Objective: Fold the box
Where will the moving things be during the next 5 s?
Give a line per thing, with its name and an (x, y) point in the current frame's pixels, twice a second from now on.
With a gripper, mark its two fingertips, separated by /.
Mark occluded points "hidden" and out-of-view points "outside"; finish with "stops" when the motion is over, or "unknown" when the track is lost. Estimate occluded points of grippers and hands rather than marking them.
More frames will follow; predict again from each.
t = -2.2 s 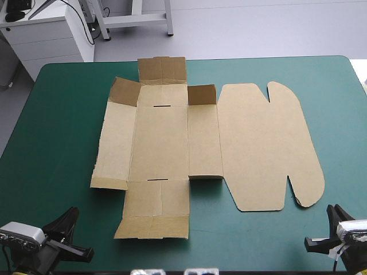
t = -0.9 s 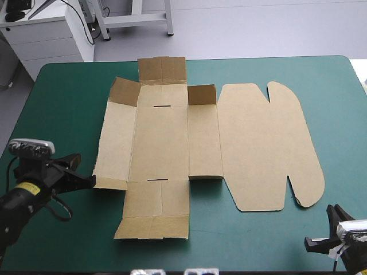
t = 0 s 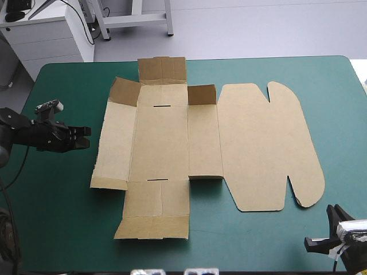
brown cardboard box: (205, 148) (205, 148) (205, 148) (205, 148) (199, 144) (202, 154) (191, 168) (197, 173) (206, 177) (208, 179) (210, 180)
left gripper: (89, 142)/(89, 145) (93, 145)/(91, 149) (108, 147)/(100, 151) (124, 148)/(110, 152) (116, 141)/(114, 142) (126, 110)/(123, 112) (147, 97)/(145, 97) (164, 102)/(163, 101) (180, 110)/(180, 108) (185, 114)/(185, 112) (186, 117)/(186, 115)

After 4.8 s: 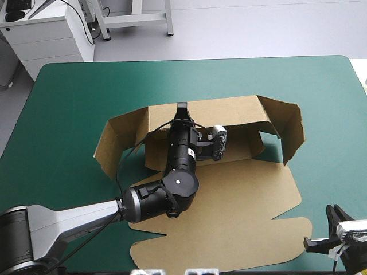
brown cardboard box: (208, 179) (213, 180) (217, 180) (220, 180) (220, 180) (220, 181) (219, 180) (216, 179) stops
left gripper: (183, 116)/(183, 114) (188, 117)/(188, 115) (189, 117)/(189, 115) (192, 115)/(192, 113) (192, 115)/(192, 112) (193, 115)/(193, 113) (192, 114)/(192, 112) (190, 112)/(190, 110) stops
right gripper: (329, 205)/(335, 205) (332, 197)/(336, 195) (326, 151)/(330, 150) (308, 113)/(312, 111) (286, 102)/(289, 99) (283, 112)/(285, 108) (285, 119)/(288, 114) (287, 124)/(291, 115) (287, 115)/(293, 102) (284, 105)/(288, 95) (277, 120)/(279, 113)

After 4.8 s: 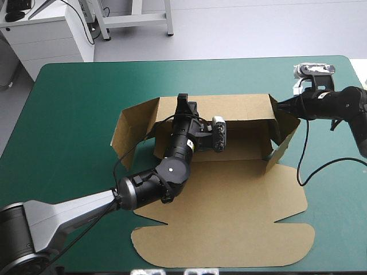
brown cardboard box: (214, 178) (213, 178) (212, 178) (212, 178) (213, 178) (214, 177) (216, 175) (218, 174) (224, 172) (225, 173) (224, 176)
left gripper: (188, 111)/(188, 108) (188, 111)/(188, 109) (189, 111)/(189, 109) (189, 111)/(189, 109) (190, 111)/(190, 109) (192, 112)/(192, 109) (193, 112)/(193, 109) (195, 112)/(195, 109) (196, 112)/(196, 109) (197, 114)/(198, 106) (199, 119)/(202, 102)
right gripper: (278, 110)/(279, 104) (276, 134)/(279, 125) (274, 153)/(277, 141) (269, 157)/(266, 145) (260, 153)/(272, 144) (256, 148)/(278, 139) (256, 143)/(277, 134) (255, 139)/(277, 129) (251, 129)/(274, 120) (250, 123)/(270, 115) (251, 121)/(268, 115)

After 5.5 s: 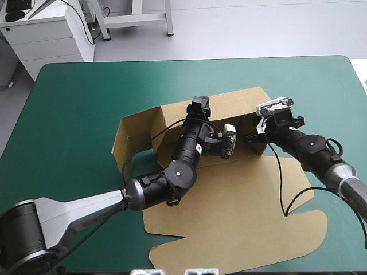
brown cardboard box: (222, 178) (223, 174) (227, 178) (231, 183) (226, 181) (228, 182) (233, 184) (229, 181) (224, 189) (214, 184) (210, 175)
left gripper: (201, 124)/(205, 98) (213, 131)/(218, 111) (201, 133)/(198, 117) (184, 133)/(172, 121) (125, 114)/(120, 108) (88, 103)/(86, 98) (71, 98)/(69, 92) (70, 96)/(68, 90) (72, 94)/(71, 88) stops
right gripper: (252, 119)/(267, 115) (255, 115)/(265, 113) (258, 117)/(266, 115) (261, 120)/(268, 119) (263, 122)/(270, 120) (264, 124)/(271, 122) (268, 125)/(275, 124) (275, 125)/(281, 124) (255, 133)/(262, 132) (251, 122)/(259, 122) (248, 120)/(259, 120)

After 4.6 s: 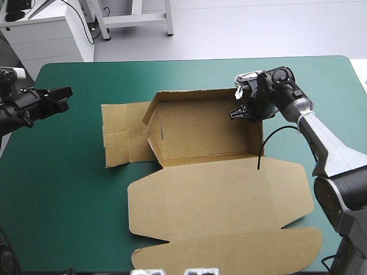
brown cardboard box: (212, 183) (209, 173) (206, 164) (206, 164) (206, 164) (204, 165) (210, 161) (210, 136) (210, 145) stops
left gripper: (72, 94)/(71, 88) (73, 95)/(71, 88) (74, 95)/(72, 89) (75, 96)/(73, 89) (81, 96)/(79, 90) (82, 96)/(81, 89) (80, 97)/(78, 91) (87, 107)/(86, 101) (120, 105)/(119, 97) (131, 102)/(129, 90) (146, 105)/(143, 98)
right gripper: (251, 120)/(259, 120) (247, 120)/(259, 120) (244, 119)/(262, 118) (244, 122)/(268, 122) (245, 131)/(267, 130) (253, 130)/(258, 130) (257, 122)/(262, 121) (273, 100)/(279, 98) (259, 104)/(265, 103) (255, 103)/(261, 102) (255, 103)/(261, 102)

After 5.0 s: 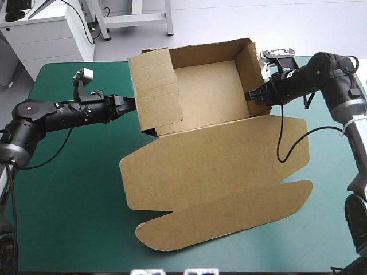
brown cardboard box: (213, 144) (214, 144) (216, 144) (218, 145) (219, 142) (214, 140) (210, 140) (210, 140) (207, 153) (207, 164) (206, 166)
left gripper: (147, 105)/(144, 99) (148, 105)/(147, 97) (149, 106)/(149, 96) (152, 111)/(157, 101) (152, 118)/(163, 110) (146, 119)/(159, 113) (141, 117)/(152, 114) (135, 116)/(141, 114) (145, 114)/(150, 114) (150, 123)/(155, 123) (151, 125)/(155, 125)
right gripper: (255, 103)/(261, 102) (256, 104)/(262, 102) (257, 104)/(263, 103) (257, 104)/(263, 103) (253, 99)/(259, 98) (246, 97)/(252, 96) (243, 98)/(248, 97) (243, 99)/(249, 98) (243, 110)/(248, 110) (241, 121)/(247, 121) (239, 124)/(248, 123)

